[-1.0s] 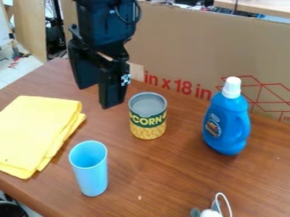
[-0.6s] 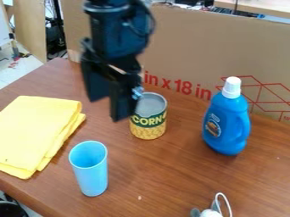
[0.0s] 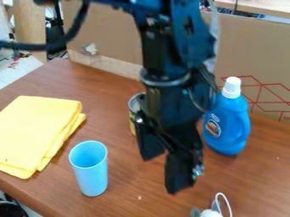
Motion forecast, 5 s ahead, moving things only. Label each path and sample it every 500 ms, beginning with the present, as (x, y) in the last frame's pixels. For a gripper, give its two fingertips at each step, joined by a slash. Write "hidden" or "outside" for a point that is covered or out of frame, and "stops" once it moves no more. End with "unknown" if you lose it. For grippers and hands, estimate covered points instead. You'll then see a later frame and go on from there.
gray plush mouse toy: (209, 215) hidden hidden hidden hidden (169, 125) (122, 22) (97, 23) (90, 45) (84, 68) (79, 82)
black robot gripper: (153, 157)/(180, 190) (180, 185)/(210, 215) outside outside outside outside (105, 20)/(123, 27) (83, 21)/(100, 26) (77, 44)/(94, 48) (72, 67)/(89, 71) (65, 76)/(83, 80)

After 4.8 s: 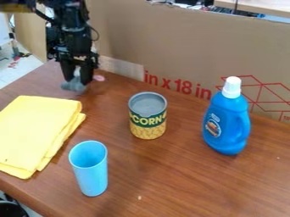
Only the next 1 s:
gray plush mouse toy: (80, 81) (76, 84) (72, 86)
black robot gripper: (69, 81)/(86, 84) (59, 70)/(80, 74) (50, 59)/(74, 64)

